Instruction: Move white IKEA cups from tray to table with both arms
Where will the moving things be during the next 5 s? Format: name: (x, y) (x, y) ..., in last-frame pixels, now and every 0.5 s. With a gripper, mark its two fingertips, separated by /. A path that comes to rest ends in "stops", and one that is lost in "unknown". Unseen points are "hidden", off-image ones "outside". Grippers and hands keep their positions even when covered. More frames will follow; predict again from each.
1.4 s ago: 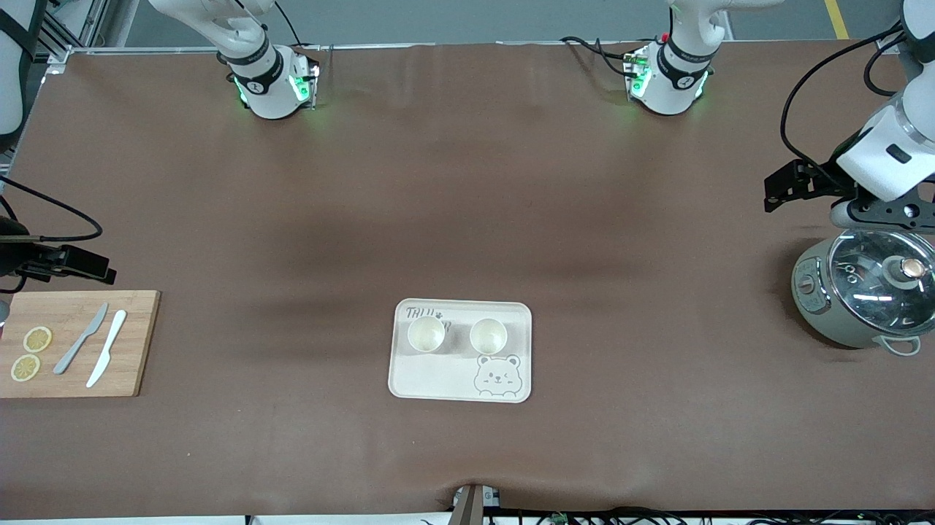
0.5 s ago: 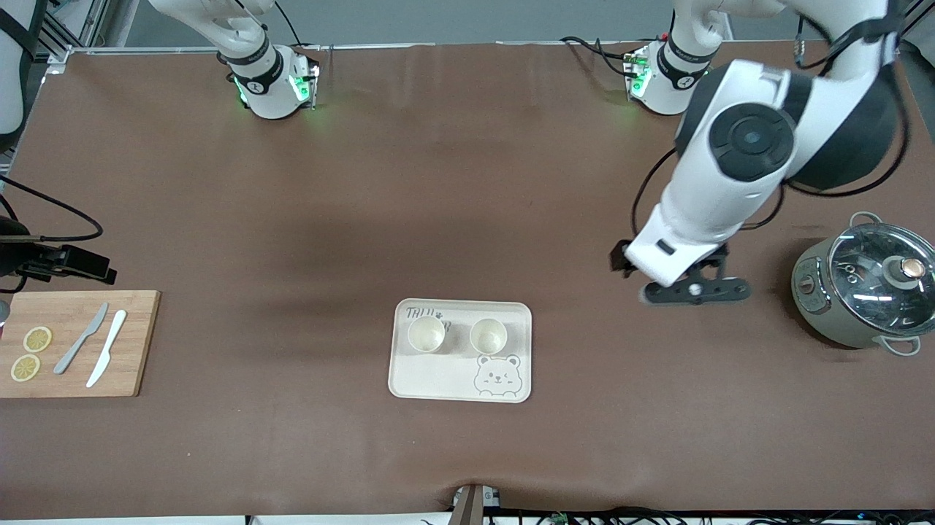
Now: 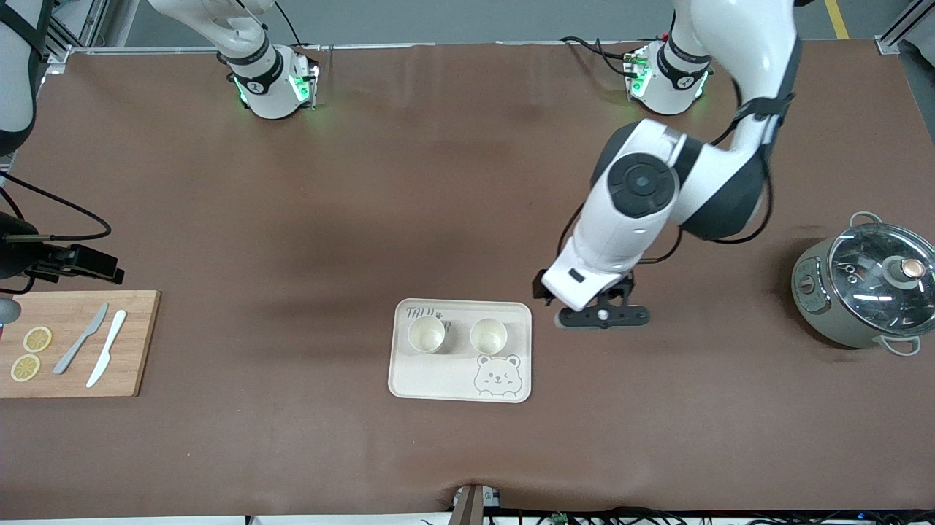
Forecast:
white cup: (488, 335) (488, 335) (488, 335) (488, 335) (488, 335) (488, 335) (488, 335) (490, 335) (533, 319) (578, 299) (618, 279)
robot's left gripper: (549, 301)/(599, 300) (505, 314)/(549, 316) (497, 328)/(538, 330) (494, 336)/(535, 338) (490, 338)/(531, 340) (490, 337)/(523, 339) (504, 340)/(508, 340) (506, 340)/(507, 340) (541, 325)/(542, 325) (621, 286)/(622, 287) (652, 268)/(653, 269)
robot's right gripper: (62, 277)/(121, 279) (80, 279)/(139, 281) (137, 289)/(193, 295) (204, 311)/(257, 320) (255, 332)/(304, 343) (287, 346)/(332, 358) (345, 332)/(388, 339) (360, 332)/(402, 339) (379, 331)/(420, 336) (387, 331)/(427, 336) (393, 333)/(432, 337)

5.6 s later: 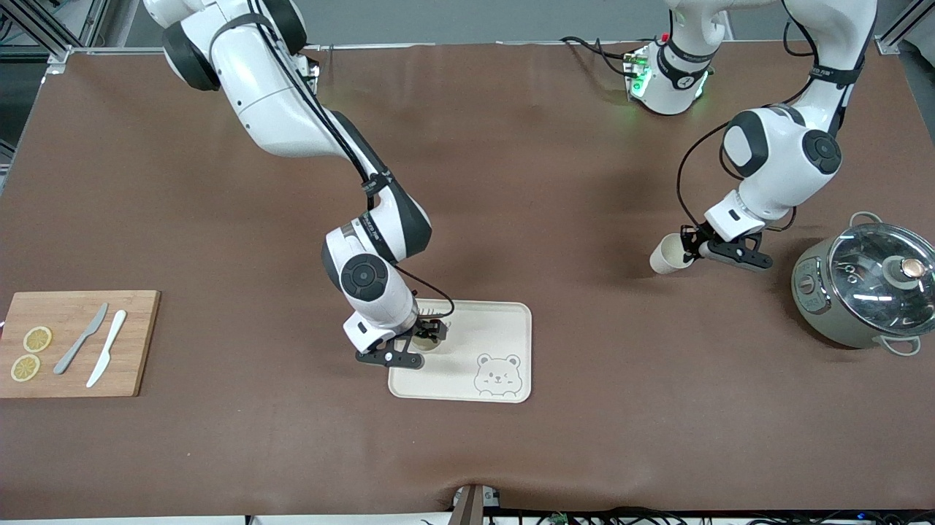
white cup: (425, 334) (425, 334) (425, 334) (425, 334) (414, 335) (376, 335) (280, 327) (211, 322) (199, 326) (218, 325) (231, 327)
robot's left gripper: (686, 260)/(688, 261) (685, 263)/(686, 263) (682, 266)/(683, 266) (670, 263)/(688, 268) (664, 258)/(701, 269) (673, 249)/(713, 261) (696, 260)/(743, 266) (716, 249)/(772, 253) (771, 216)/(834, 217) (786, 189)/(852, 191) (799, 201)/(862, 202)
robot's right gripper: (396, 334)/(435, 338) (405, 336)/(429, 338) (414, 337)/(420, 338) (416, 338)/(417, 338) (413, 341)/(415, 342) (370, 339)/(372, 339) (270, 324)/(272, 324) (194, 323)/(196, 323) (188, 331)/(190, 331) (208, 332)/(210, 332) (220, 334)/(221, 334)

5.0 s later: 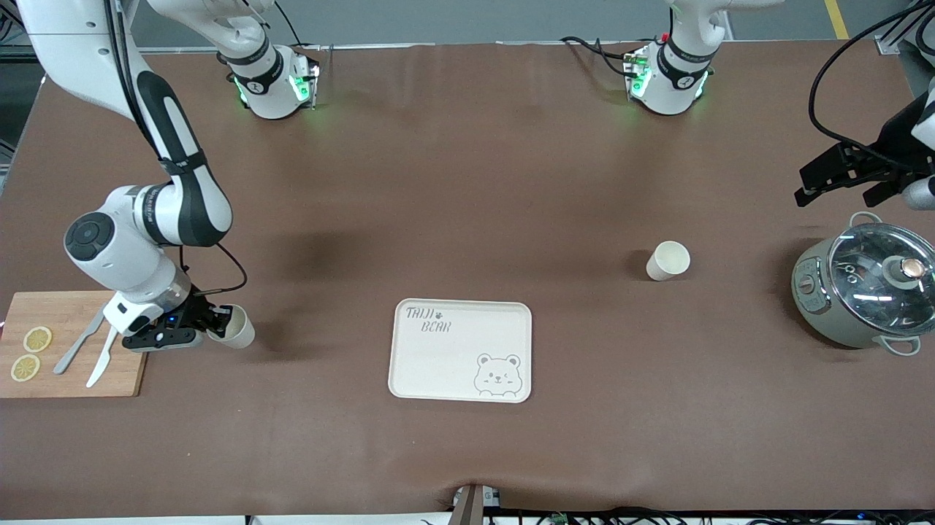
white cup: (231, 327) (238, 330) (242, 333) (245, 336) stops
robot's right gripper: (220, 334)/(222, 334) (227, 337)/(229, 337) (240, 342)/(242, 342) (241, 344)/(243, 344) (237, 345)/(248, 344) (222, 345)/(259, 341) (218, 346)/(258, 341) (211, 348)/(251, 343) (197, 346)/(238, 341) (166, 330)/(210, 324) (126, 316)/(174, 310)

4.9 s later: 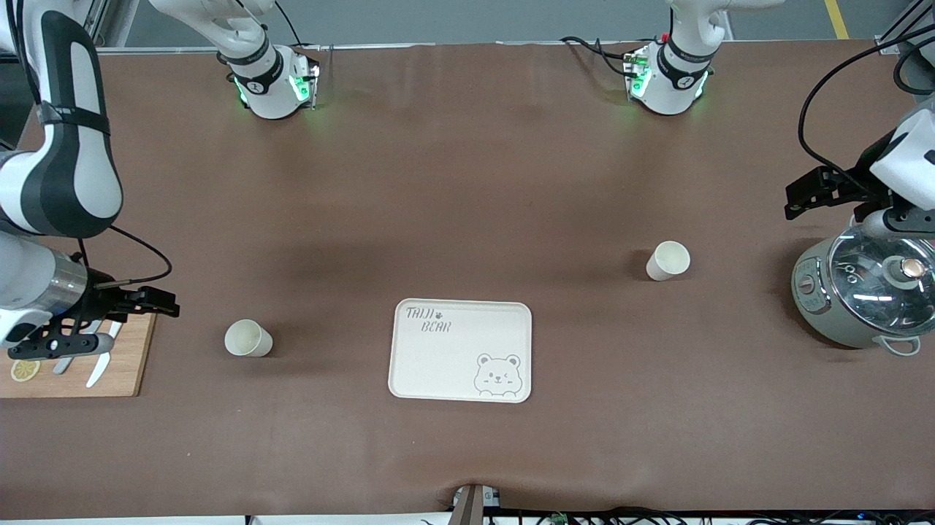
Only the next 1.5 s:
robot's right gripper: (128, 317)/(176, 312) (102, 304)/(153, 298) (78, 297)/(132, 291) (75, 290)/(129, 284)

